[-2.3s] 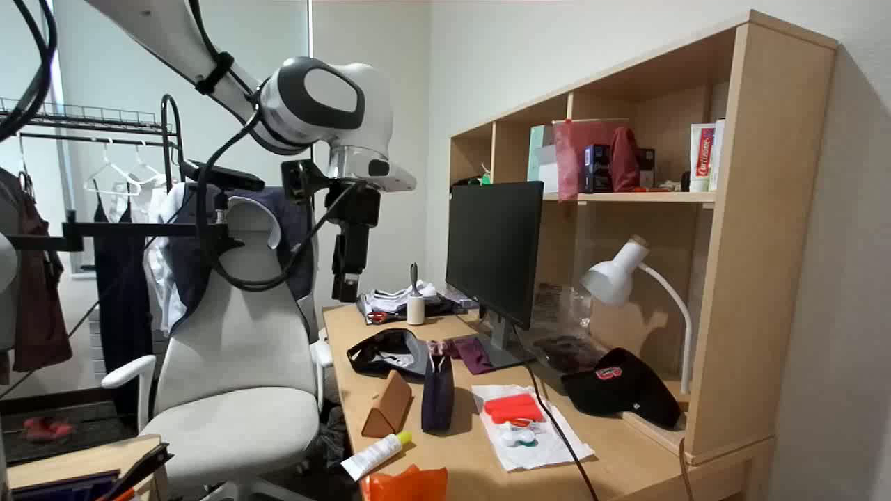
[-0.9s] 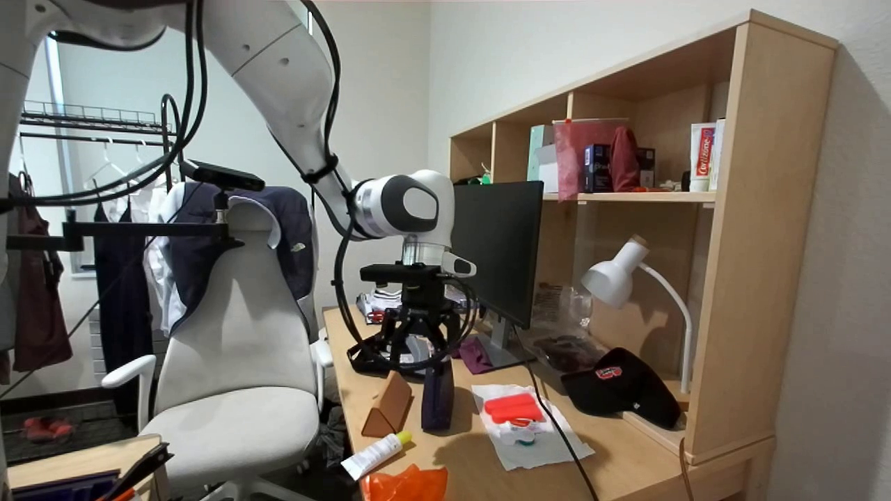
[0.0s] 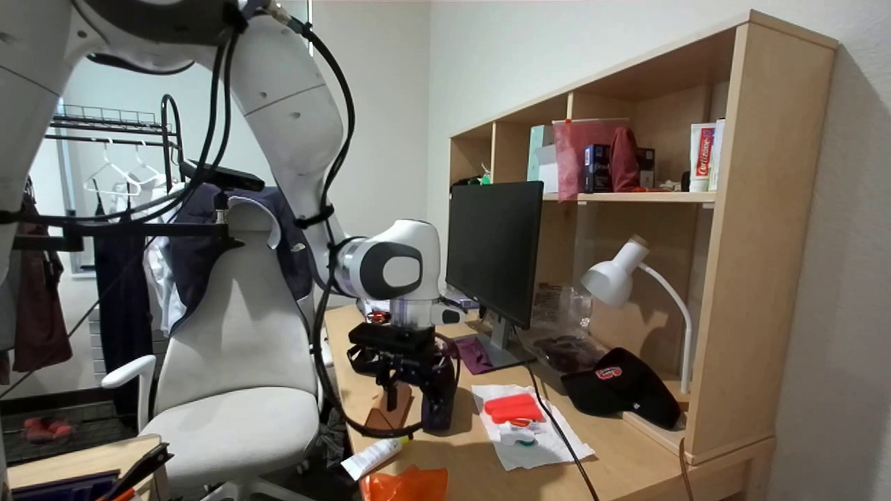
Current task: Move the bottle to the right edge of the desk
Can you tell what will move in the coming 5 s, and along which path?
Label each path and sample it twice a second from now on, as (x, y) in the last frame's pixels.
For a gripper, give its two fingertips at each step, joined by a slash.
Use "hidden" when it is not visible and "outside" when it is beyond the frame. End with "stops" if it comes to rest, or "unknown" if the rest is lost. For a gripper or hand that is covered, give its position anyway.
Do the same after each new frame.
white tube with yellow cap: (376, 455) (376, 455) (376, 455) (376, 455) (376, 455) (376, 455) (372, 456) (367, 452) (398, 412) (416, 399) (433, 411)
gripper: (433, 422)/(394, 409) (427, 448)/(390, 434) (429, 437)/(394, 423) (433, 442)/(399, 425) (433, 445)/(400, 426) (428, 448)/(407, 432) (412, 450)/(405, 443) (406, 448)/(399, 441) (437, 410)/(429, 404) (457, 394)/(448, 388) (459, 401)/(451, 395)

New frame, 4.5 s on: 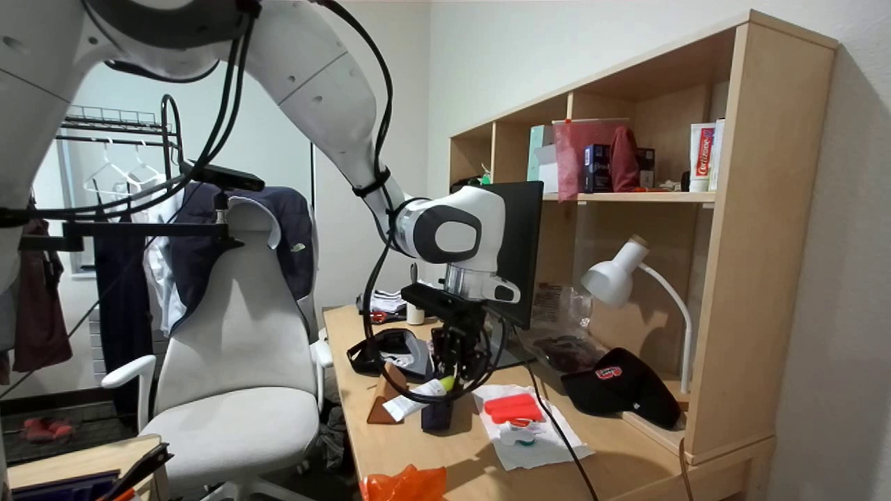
white tube with yellow cap: (418, 398) (434, 412) (449, 421) (462, 425) (472, 435) (482, 445) (496, 474) (501, 482) stops
gripper: (457, 394)/(448, 388) (460, 402)/(452, 396) (489, 416)/(478, 413) (492, 413)/(480, 411) (498, 426)/(484, 425) (493, 425)/(479, 425) (490, 451)/(477, 452) (486, 464)/(476, 468) (490, 462)/(470, 470) (507, 429)/(464, 438) (535, 401)/(481, 400)

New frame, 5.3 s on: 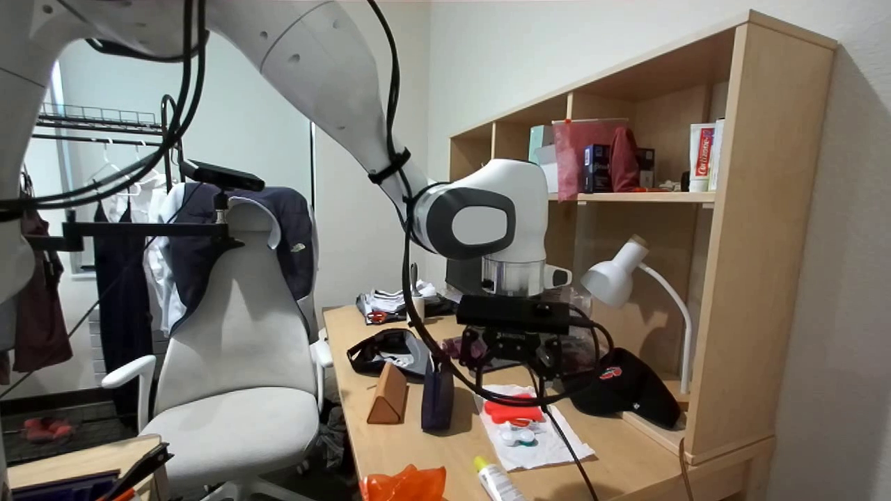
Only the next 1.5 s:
gripper: (539, 401)/(482, 393) (511, 406)/(466, 382) (489, 402)/(457, 373) (492, 413)/(458, 385)

